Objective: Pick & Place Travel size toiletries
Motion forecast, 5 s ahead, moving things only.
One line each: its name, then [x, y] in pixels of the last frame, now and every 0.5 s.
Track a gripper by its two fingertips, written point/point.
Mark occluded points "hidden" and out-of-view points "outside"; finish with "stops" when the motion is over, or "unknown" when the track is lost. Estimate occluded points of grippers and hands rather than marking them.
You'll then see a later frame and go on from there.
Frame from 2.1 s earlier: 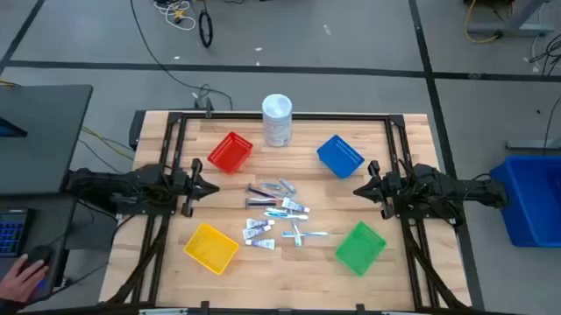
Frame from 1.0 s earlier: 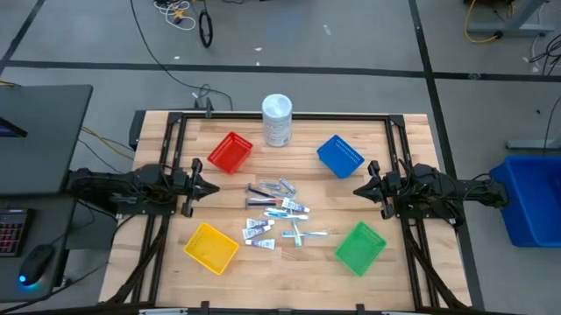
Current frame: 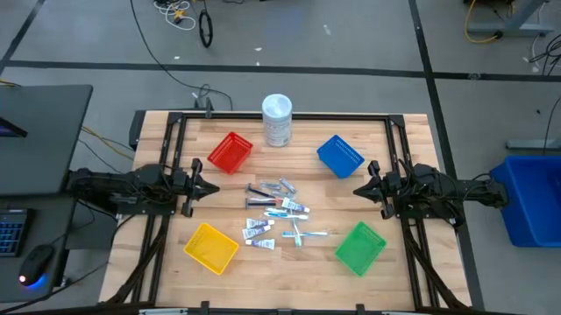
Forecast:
robot's left gripper: [219, 189]/[219, 191] [219, 189]/[219, 191] [217, 186]/[216, 187] [217, 185]/[217, 186] [217, 187]/[216, 189] [219, 186]/[219, 187] [232, 189]/[232, 190] [247, 190]/[247, 192] [253, 192]/[252, 194] [249, 192]/[249, 194] [250, 188]/[250, 190]

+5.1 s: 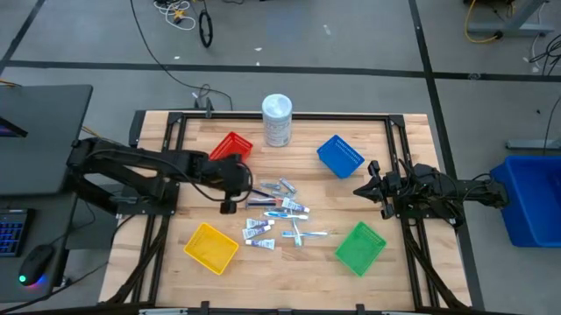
robot's left gripper: [251, 188]/[251, 190] [257, 186]/[257, 188] [257, 179]/[255, 188] [257, 178]/[255, 187] [258, 176]/[256, 184] [257, 177]/[255, 185] [255, 179]/[252, 187] [252, 184]/[251, 191] [255, 186]/[253, 194] [256, 190]/[254, 197] [258, 191]/[256, 198]

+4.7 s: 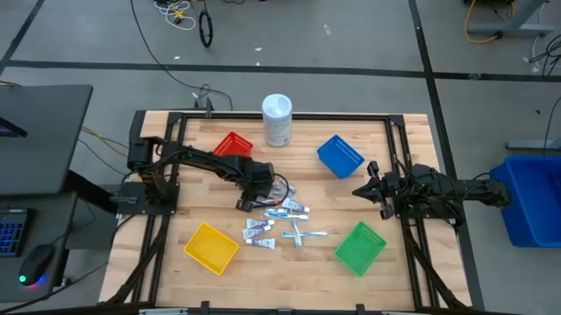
black disposable razor: [259, 192] [259, 192] [260, 192] [260, 194] [260, 194] [259, 193] [256, 189] [252, 187] [248, 203] [236, 215] [224, 228]
robot's left gripper: [258, 190]/[256, 197] [258, 191]/[256, 198] [257, 194]/[257, 196] [257, 194]/[257, 197] [257, 194]/[257, 196] [256, 193]/[255, 195] [254, 189]/[253, 191] [250, 187]/[249, 189] [248, 204]/[247, 207] [242, 214]/[240, 216] [231, 223]/[229, 225]

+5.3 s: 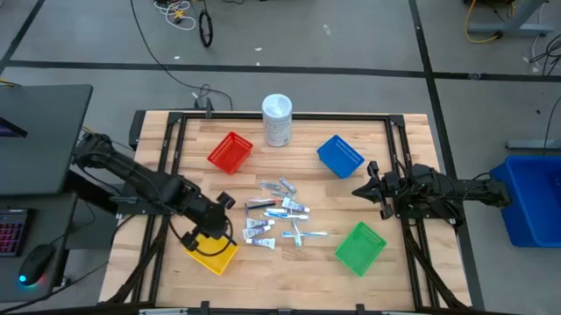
black disposable razor: [217, 235] [209, 249] [200, 260] [200, 256] [202, 254] [206, 251] [209, 249] [210, 249] [213, 250] stops
robot's left gripper: [224, 233]/[222, 235] [211, 249]/[208, 251] [201, 257]/[199, 258] [200, 255]/[198, 256] [200, 246]/[198, 247] [203, 244]/[201, 245] [209, 247]/[207, 249] [211, 247]/[209, 249] [213, 246]/[208, 250] [213, 246]/[208, 249] [217, 233]/[215, 236]

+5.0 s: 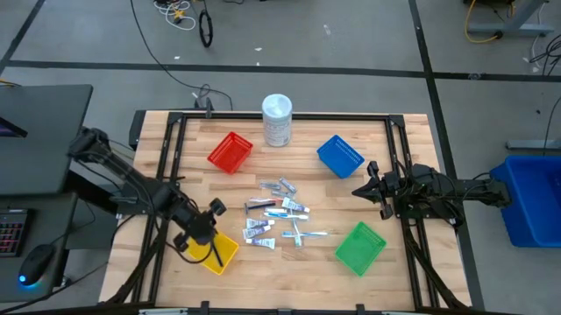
robot's left gripper: [217, 233]/[215, 236] [225, 217]/[225, 217] [230, 209]/[230, 210] [235, 205]/[235, 205] [238, 200]/[238, 201] [244, 189]/[244, 190] [246, 187]/[246, 188] [255, 199]/[254, 199] [261, 201]/[261, 201] stops

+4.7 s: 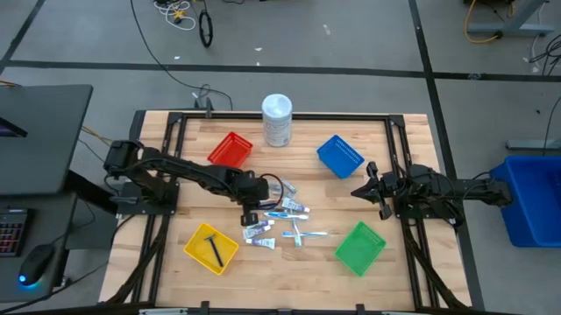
black disposable razor: [259, 207] [259, 207] [259, 207] [259, 207] [259, 207] [259, 207] [259, 206] [259, 205] [254, 209] [249, 213] [246, 216]
robot's left gripper: [259, 204]/[259, 204] [262, 202]/[262, 203] [262, 205]/[261, 211] [260, 204]/[260, 210] [259, 203]/[259, 209] [254, 203]/[254, 209] [254, 204]/[254, 210] [253, 206]/[254, 208] [250, 210]/[250, 212] [248, 211]/[248, 213] [237, 220]/[236, 222]

